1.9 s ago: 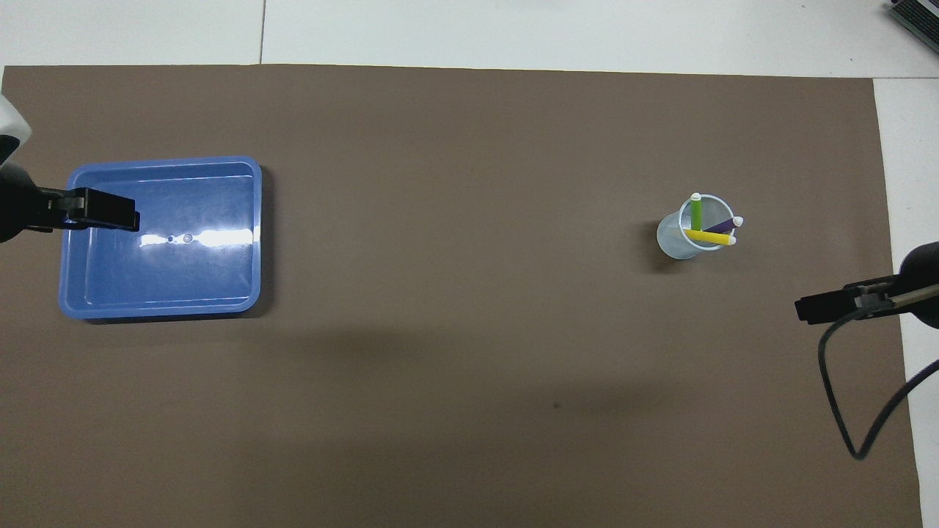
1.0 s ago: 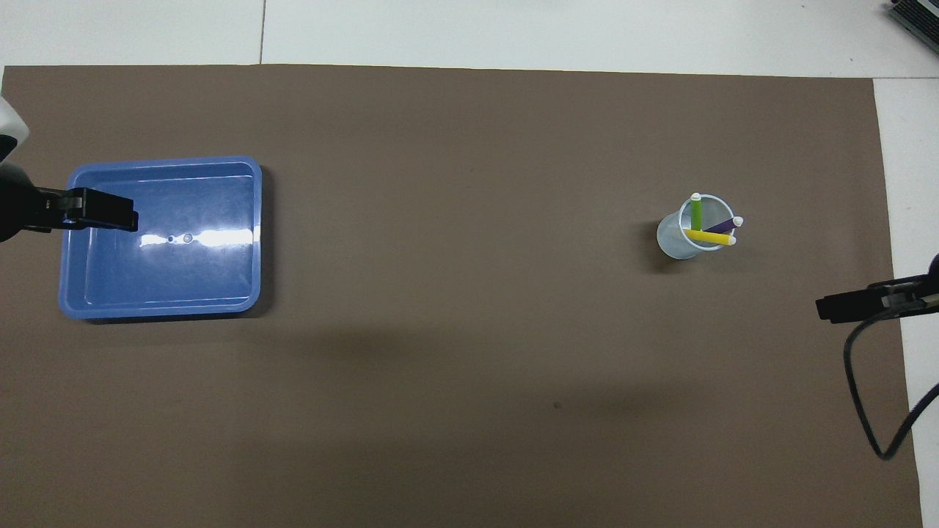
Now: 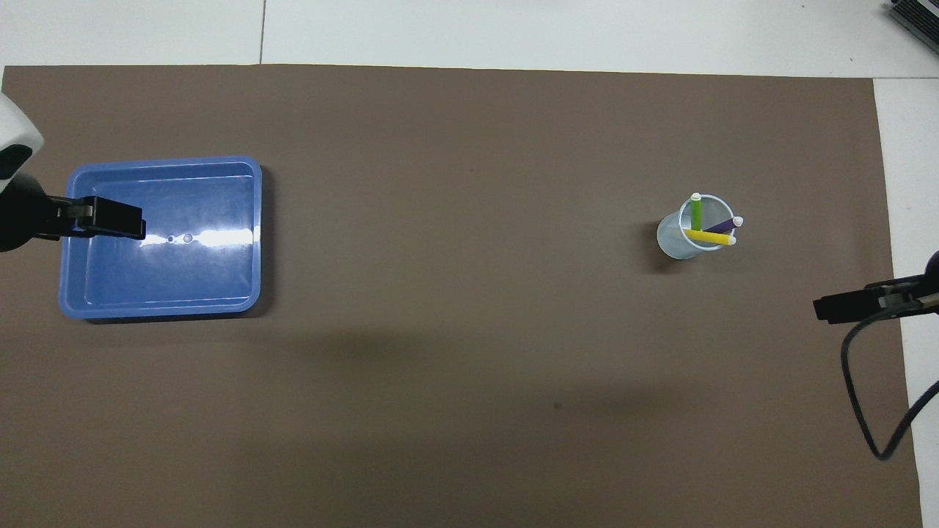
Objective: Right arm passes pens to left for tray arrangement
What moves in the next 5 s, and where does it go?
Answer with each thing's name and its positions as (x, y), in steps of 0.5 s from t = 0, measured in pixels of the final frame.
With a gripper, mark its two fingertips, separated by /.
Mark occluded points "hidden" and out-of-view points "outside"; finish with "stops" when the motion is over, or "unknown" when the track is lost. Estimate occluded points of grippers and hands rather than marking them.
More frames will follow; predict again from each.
robot's right gripper: (899, 296)/(823, 310) (898, 297)/(823, 310) (896, 298)/(821, 312) (889, 293)/(817, 312) (882, 290)/(811, 309) (837, 274)/(773, 290) (781, 232)/(726, 247) (766, 221)/(719, 234) (754, 220)/(726, 228) (752, 220)/(727, 227) (746, 218)/(722, 225)

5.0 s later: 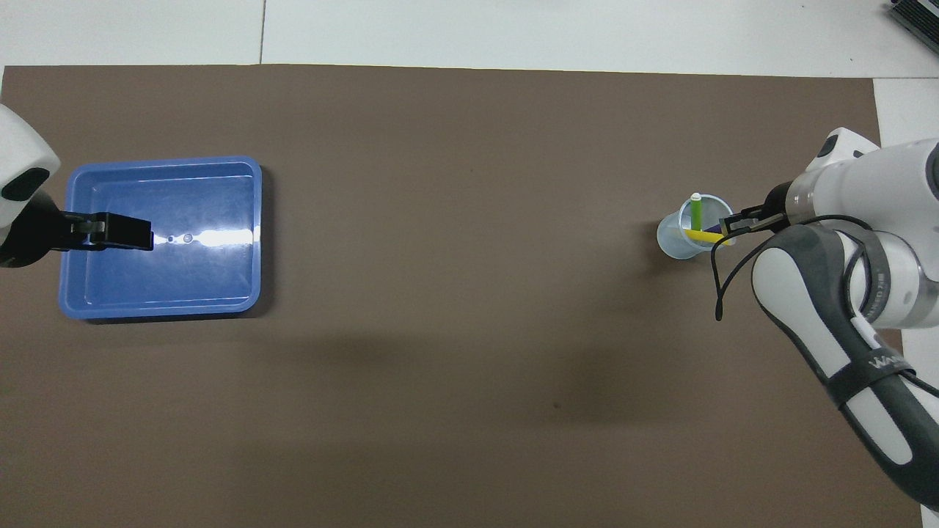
purple pen: (710, 232) (710, 232) (710, 231) (720, 222) (727, 215) (646, 209) (518, 192) (448, 181) (431, 177) (371, 189) (370, 188)
robot's left gripper: (144, 239)/(65, 241) (144, 239)/(64, 240) (143, 238)/(64, 240) (142, 238)/(62, 240) (143, 236)/(66, 240) (148, 228)/(85, 250) (208, 220)/(171, 273) (232, 185)/(223, 252) (287, 160)/(284, 221) (336, 158)/(337, 210) (351, 164)/(353, 212)
robot's right gripper: (747, 218)/(722, 225) (744, 218)/(722, 224) (736, 219)/(726, 222) (742, 211)/(732, 214) (757, 198)/(746, 201) (679, 198)/(667, 198) (540, 185)/(530, 180) (458, 178)/(450, 170) (409, 191)/(402, 182) (400, 193)/(393, 183) (400, 192)/(393, 181)

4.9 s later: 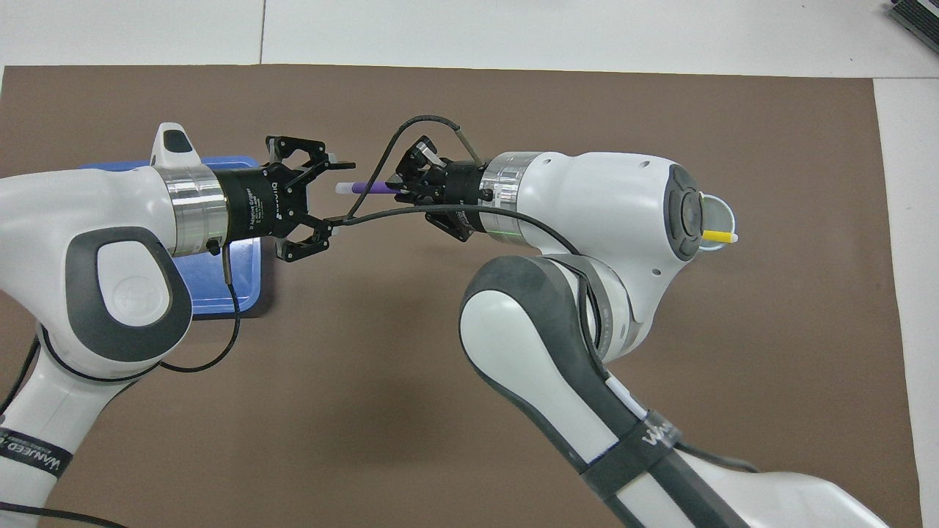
purple pen: (370, 188) (370, 188) (370, 188) (373, 189) (340, 211) (280, 232) (249, 252) (182, 242) (121, 232) (112, 220) (110, 226)
robot's left gripper: (348, 163)/(350, 213) (364, 164)/(367, 208) (370, 176)/(371, 190) (371, 177)/(371, 190) (344, 193)/(343, 206) (274, 215)/(269, 225) (255, 233)/(248, 242) (189, 250)/(178, 254) (128, 228)/(116, 227) (118, 213)/(106, 212) (115, 222)/(104, 221)
robot's right gripper: (399, 192)/(392, 182) (400, 192)/(393, 182) (398, 193)/(391, 183) (402, 197)/(390, 178) (430, 208)/(395, 152) (513, 202)/(469, 156) (614, 208)/(562, 176) (706, 224)/(644, 210) (786, 233)/(720, 231) (790, 231)/(730, 237) (758, 216)/(704, 223)

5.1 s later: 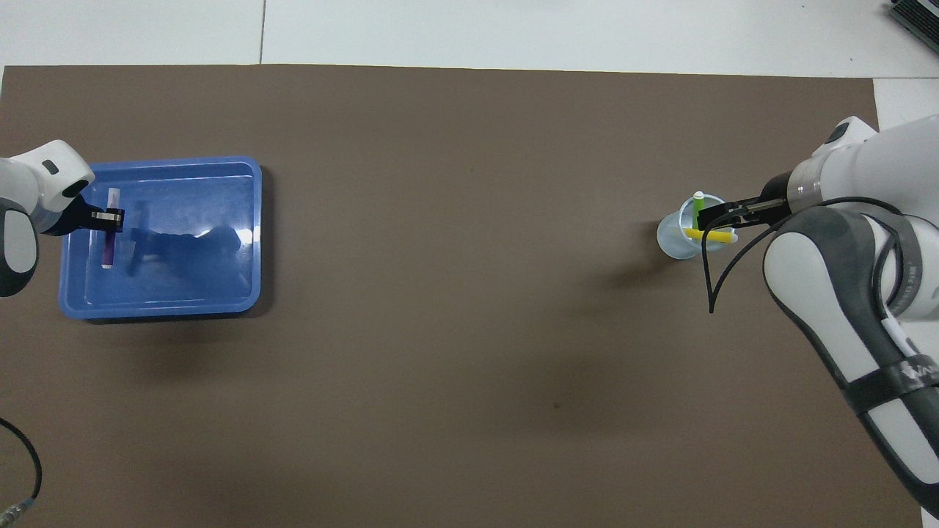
yellow pen: (704, 235) (704, 235) (704, 235) (704, 235) (704, 235) (704, 235) (704, 234) (703, 230) (702, 229) (706, 232) (726, 234)
robot's left gripper: (115, 224)/(104, 223) (109, 227)/(98, 226) (116, 241)/(105, 240) (114, 240)/(104, 240) (115, 240)/(103, 240) (124, 241)/(90, 239) (125, 239)/(85, 238) (123, 219)/(73, 214) (126, 211)/(69, 205) (131, 207)/(74, 201) (163, 208)/(114, 213)
robot's right gripper: (753, 217)/(701, 224) (752, 225)/(711, 232) (761, 225)/(724, 235) (748, 226)/(716, 235) (746, 226)/(715, 235) (738, 228)/(719, 234) (734, 230)/(722, 233) (732, 230)/(722, 233) (728, 227)/(718, 230) (738, 227)/(728, 230) (765, 224)/(754, 227)

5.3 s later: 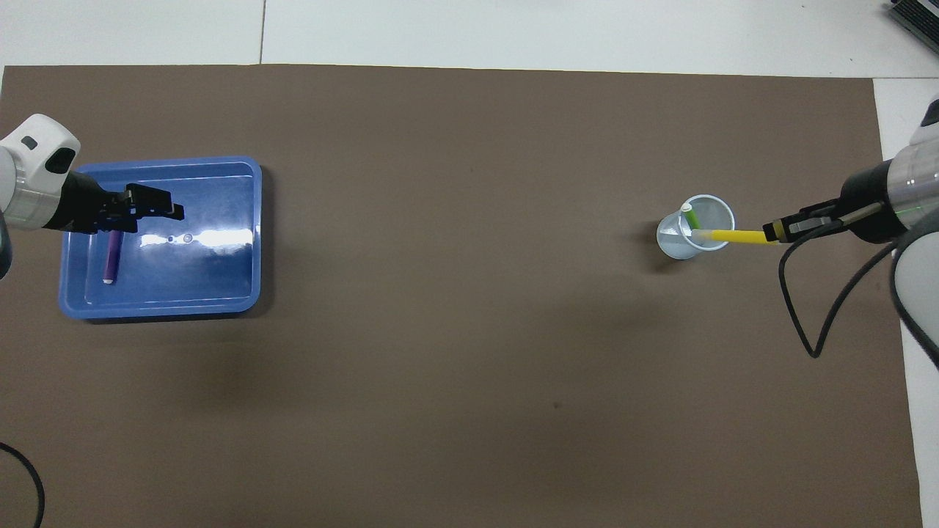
yellow pen: (738, 236) (651, 217) (527, 189) (433, 187) (403, 195) (386, 204) (384, 205) (381, 208) (362, 206) (313, 203) (239, 216)
robot's left gripper: (177, 211)/(132, 223) (203, 211)/(170, 242) (246, 193)/(222, 244) (308, 168)/(294, 225) (348, 152)/(341, 209) (382, 173)/(374, 221) (396, 187)/(389, 221) (395, 199)/(392, 212) (387, 196)/(385, 208) (314, 196)/(309, 207) (252, 213)/(244, 219)
robot's right gripper: (779, 230)/(768, 233) (699, 218)/(688, 219) (559, 196)/(548, 192) (457, 200)/(447, 194) (412, 220)/(401, 214) (412, 219)/(402, 213) (413, 219)/(403, 213) (414, 216)/(404, 209) (432, 217)/(403, 198) (510, 215)/(456, 183) (639, 216)/(578, 200)

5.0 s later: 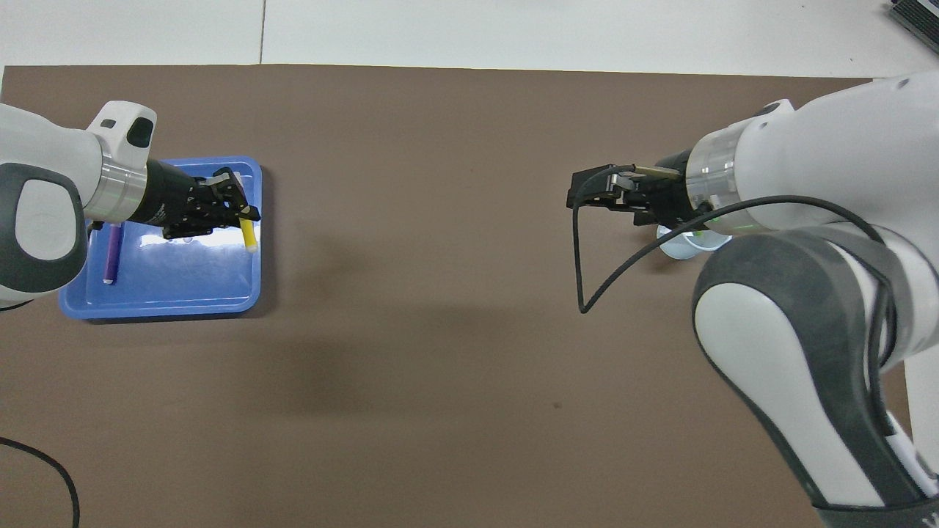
yellow pen: (245, 217) (166, 204) (140, 202) (151, 212) (159, 235) stops
robot's left gripper: (258, 212)/(250, 218) (176, 209)/(166, 211) (146, 205)/(136, 206) (160, 221)/(150, 221) (164, 238)/(154, 238) (164, 238)/(154, 238) (167, 240)/(154, 241) (169, 240)/(152, 241) (177, 238)/(132, 238) (171, 225)/(116, 225) (171, 213)/(115, 212)
robot's right gripper: (631, 217)/(570, 200) (707, 223)/(644, 221) (733, 217)/(677, 224) (706, 223)/(668, 230) (713, 225)/(664, 240) (720, 200)/(681, 214) (695, 189)/(659, 205) (689, 192)/(664, 204) (691, 197)/(670, 208) (688, 199)/(673, 207) (683, 203)/(678, 205)

